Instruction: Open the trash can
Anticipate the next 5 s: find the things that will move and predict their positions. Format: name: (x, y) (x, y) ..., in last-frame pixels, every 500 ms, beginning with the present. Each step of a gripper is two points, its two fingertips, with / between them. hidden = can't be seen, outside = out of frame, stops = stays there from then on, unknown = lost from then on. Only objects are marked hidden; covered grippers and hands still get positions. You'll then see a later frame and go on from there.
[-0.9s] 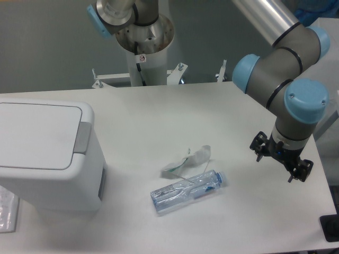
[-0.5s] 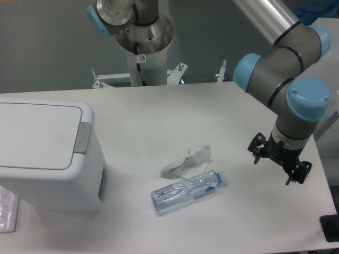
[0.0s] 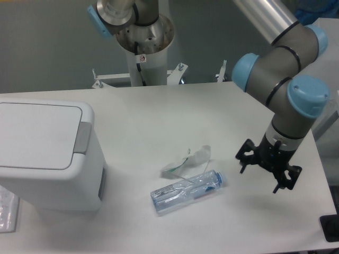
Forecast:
gripper: (276, 190)/(246, 171) (248, 188)/(216, 172) (197, 189)/(158, 176) (158, 175)/(116, 158) (151, 162)/(110, 146) (147, 144)/(108, 132) (143, 133)/(102, 120) (131, 140)/(92, 130) (125, 147)/(87, 137) (125, 150)/(87, 139) (123, 151)/(86, 141)

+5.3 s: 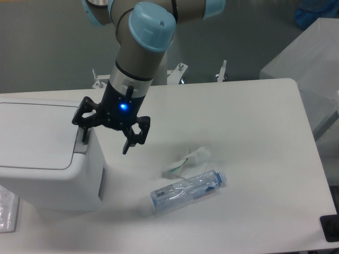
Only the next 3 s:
gripper: (123, 151)/(85, 141) (123, 152)/(86, 141) (123, 152)/(86, 142) (124, 153)/(84, 141) (175, 175)/(136, 168) (222, 184)/(185, 176) (252, 186)/(217, 174)

